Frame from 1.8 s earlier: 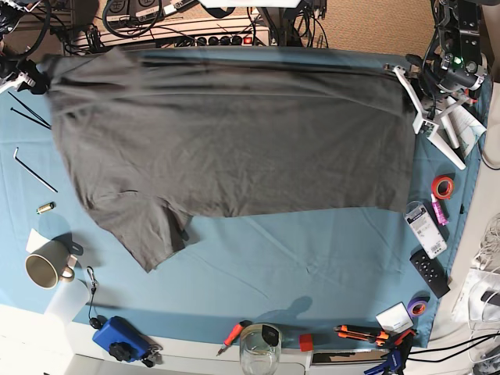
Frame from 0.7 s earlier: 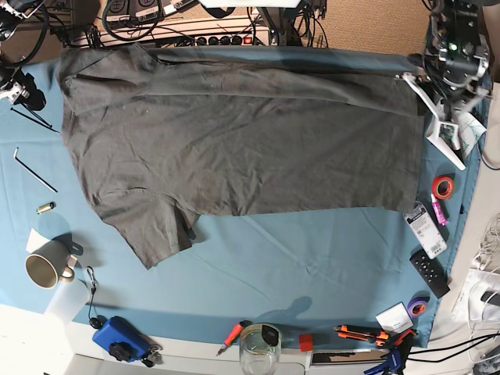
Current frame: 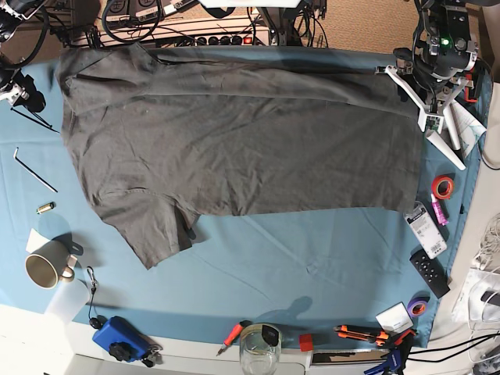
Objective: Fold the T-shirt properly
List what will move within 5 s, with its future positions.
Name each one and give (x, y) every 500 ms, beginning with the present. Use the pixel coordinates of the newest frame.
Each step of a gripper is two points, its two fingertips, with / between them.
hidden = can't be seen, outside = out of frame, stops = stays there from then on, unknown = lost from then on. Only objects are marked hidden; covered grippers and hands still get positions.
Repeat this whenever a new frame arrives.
robot's left gripper: (415, 106)/(400, 104) (405, 103)/(399, 102) (401, 107)/(399, 107) (403, 136)/(401, 136) (400, 158)/(399, 157) (408, 155)/(406, 155) (427, 159)/(410, 157) (429, 180)/(411, 178) (425, 167)/(408, 165) (416, 164)/(398, 160) (416, 158)/(398, 154)
robot's right gripper: (45, 104)/(39, 98) (45, 104)/(39, 98) (45, 104)/(39, 98) (45, 104)/(39, 98) (45, 104)/(39, 98) (44, 109)/(38, 104) (44, 112)/(38, 107) (38, 144)/(33, 139) (59, 208)/(49, 205) (81, 217)/(68, 216) (101, 218)/(89, 216)

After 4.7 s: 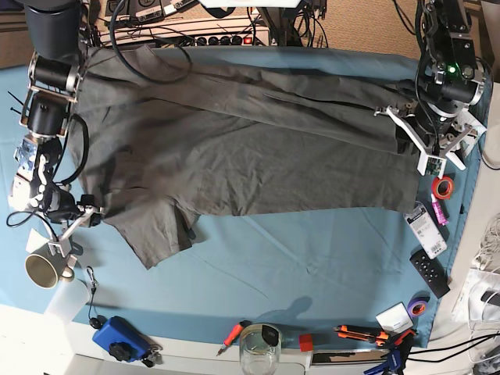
robot's right gripper: (98, 213)/(86, 211) (106, 217)/(94, 215) (107, 209)/(107, 209) (98, 209)/(98, 209) (91, 212)/(91, 212) (91, 222)/(76, 221) (117, 209)/(103, 207) (114, 197)/(113, 197) (103, 172)/(103, 172) (104, 159)/(103, 159) (102, 170)/(90, 172)

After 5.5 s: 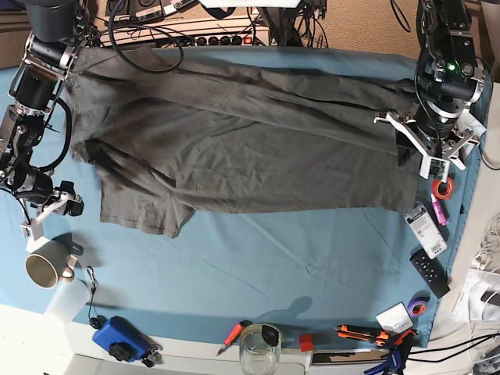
robot's left gripper: (417, 173)/(398, 169) (418, 205)/(402, 205) (412, 201)/(397, 203) (407, 200)/(393, 202) (404, 199)/(390, 201) (404, 199)/(390, 201) (399, 199)/(393, 200) (396, 199)/(395, 199) (389, 220)/(388, 220) (401, 216)/(400, 216) (392, 193)/(391, 192)
robot's right gripper: (82, 204)/(72, 202) (79, 202)/(68, 200) (78, 204)/(67, 202) (75, 205)/(64, 202) (98, 191)/(88, 187) (108, 203)/(97, 200) (116, 204)/(106, 201) (113, 203)/(112, 203) (101, 220)/(101, 220) (93, 216)/(92, 216) (68, 202)/(68, 202)

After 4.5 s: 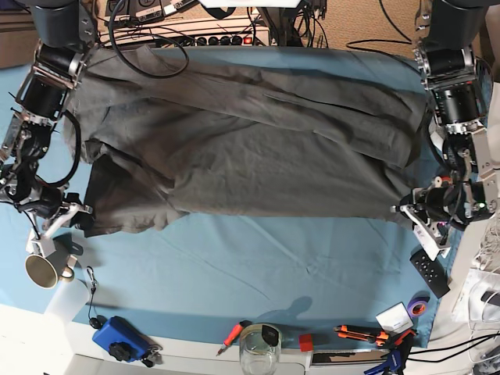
dark grey T-shirt: (234, 141) (231, 134) (229, 127) (231, 126) (230, 119) (225, 114) (219, 110) (216, 107) stops
robot's left gripper: (401, 216)/(400, 216) (392, 193)/(391, 192) (396, 193)/(395, 192) (419, 186)/(418, 186) (411, 183)/(410, 183) (404, 152)/(403, 151) (407, 143)/(399, 140) (408, 140)/(398, 135) (404, 142)/(387, 136) (411, 136)/(393, 132) (399, 121)/(398, 120)
robot's right gripper: (93, 216)/(92, 216) (68, 202)/(68, 202) (64, 190)/(64, 190) (70, 186)/(69, 186) (57, 153)/(57, 153) (62, 131)/(62, 131) (63, 129)/(62, 129) (69, 122)/(63, 123) stops

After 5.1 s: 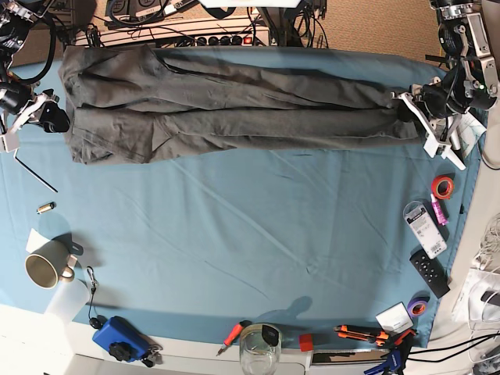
dark grey T-shirt: (216, 106) (216, 106) (216, 106) (216, 106) (216, 106) (215, 106) (214, 107) (213, 107) (211, 107) (208, 107) (191, 105)
robot's left gripper: (399, 121)/(398, 121) (396, 139)/(395, 139) (412, 141)/(398, 136) (413, 133)/(399, 131) (412, 131)/(398, 128) (414, 132)/(393, 128) (420, 132)/(399, 129) (387, 125)/(384, 125) (396, 127)/(393, 127) (364, 134)/(361, 132) (277, 99)/(275, 95)

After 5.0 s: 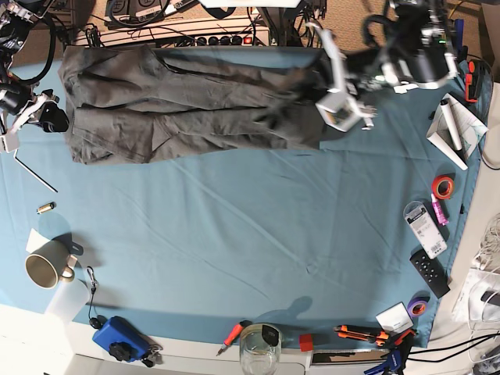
dark grey T-shirt: (191, 105) (184, 105) (178, 105) stops
robot's left gripper: (277, 99)/(275, 95) (238, 113)/(235, 110) (194, 121)/(192, 118) (182, 126)/(174, 114) (190, 126)/(182, 116) (217, 116)/(216, 116) (253, 116)/(253, 116) (260, 119)/(259, 119) stops
robot's right gripper: (68, 121)/(62, 122) (68, 120)/(61, 121) (67, 120)/(61, 121) (67, 120)/(61, 121) (68, 121)/(62, 122) (69, 132)/(58, 133) (67, 139)/(56, 140) (62, 129)/(51, 128) (75, 115)/(66, 112) (99, 112)/(90, 110) (99, 112)/(90, 110)

